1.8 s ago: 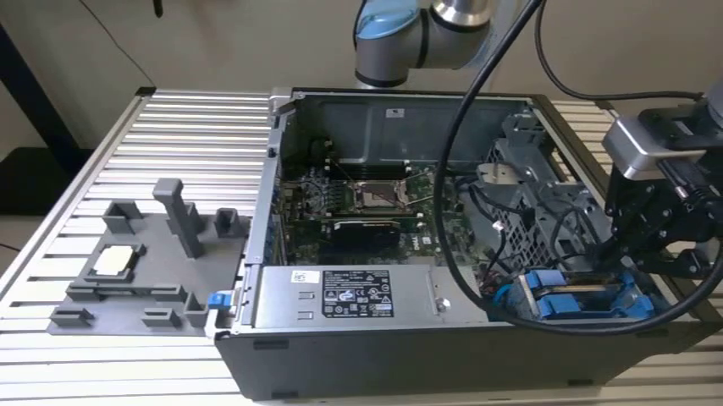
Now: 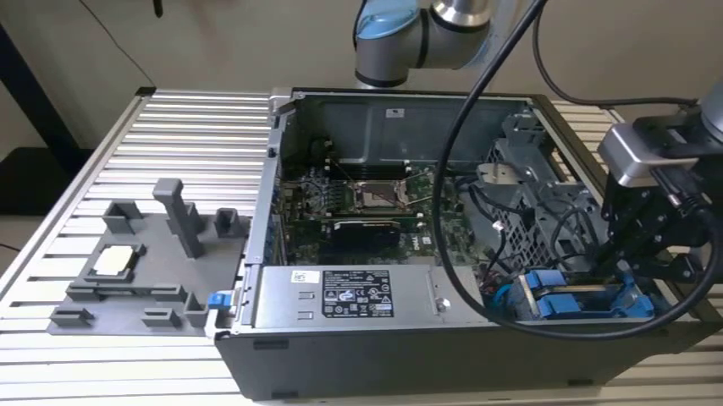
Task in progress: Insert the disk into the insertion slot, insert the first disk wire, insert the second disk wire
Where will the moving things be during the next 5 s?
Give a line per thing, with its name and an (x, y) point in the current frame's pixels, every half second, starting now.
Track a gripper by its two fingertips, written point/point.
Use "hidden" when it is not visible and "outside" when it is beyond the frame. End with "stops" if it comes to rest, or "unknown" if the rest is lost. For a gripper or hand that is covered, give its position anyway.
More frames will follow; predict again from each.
gripper: (603, 260)/(608, 267) (602, 260)/(607, 268) (601, 262)/(605, 270) (600, 263)/(604, 271) (599, 262)/(605, 273) (604, 254)/(612, 268) (614, 242)/(623, 257) (624, 231)/(634, 246) (628, 226)/(638, 242) (628, 226)/(638, 241) (623, 219)/(632, 234)

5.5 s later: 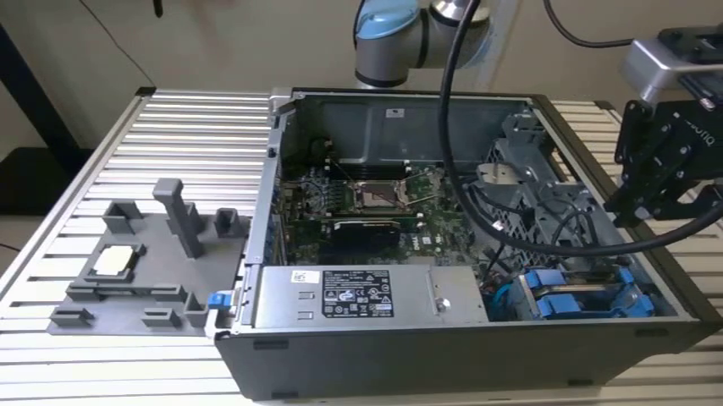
gripper: (615, 208)/(623, 222) (611, 205)/(620, 219) (596, 206)/(604, 219) (576, 206)/(584, 220) (559, 207)/(566, 220) (547, 207)/(553, 221) (540, 207)/(546, 221) (536, 203)/(543, 216) (532, 199)/(539, 212) (530, 199)/(538, 212) (526, 199)/(534, 211)

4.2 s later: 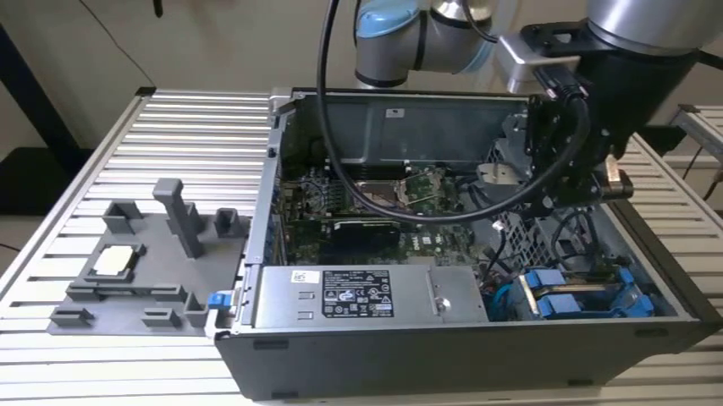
gripper: (532, 199)/(538, 212) (530, 199)/(537, 211) (523, 200)/(530, 212) (519, 200)/(526, 212) (521, 201)/(528, 213) (520, 203)/(528, 215) stops

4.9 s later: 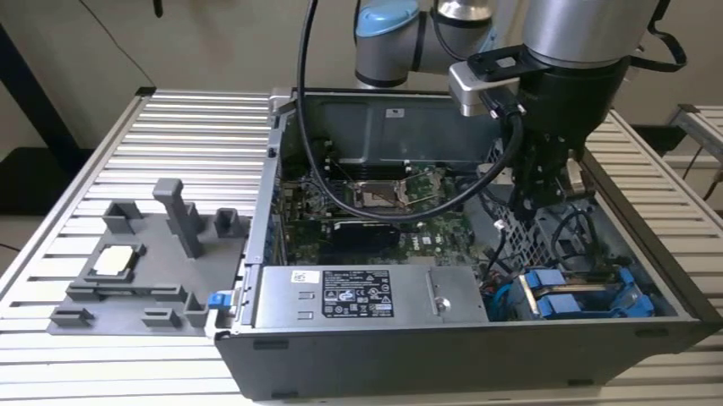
black disk cable with white tag: (498, 218) (499, 218) (500, 219) (502, 220) (506, 223) (511, 226) (516, 230) (521, 232) (525, 235) stops
gripper: (521, 209)/(524, 214) (521, 209)/(523, 213) (521, 210)/(524, 214) (527, 216)/(529, 221) (533, 224)/(536, 229) (540, 232)/(543, 237) (546, 239)/(549, 244) (553, 244)/(556, 249) (560, 245)/(564, 250) (567, 246)/(570, 251) (574, 247)/(577, 252)

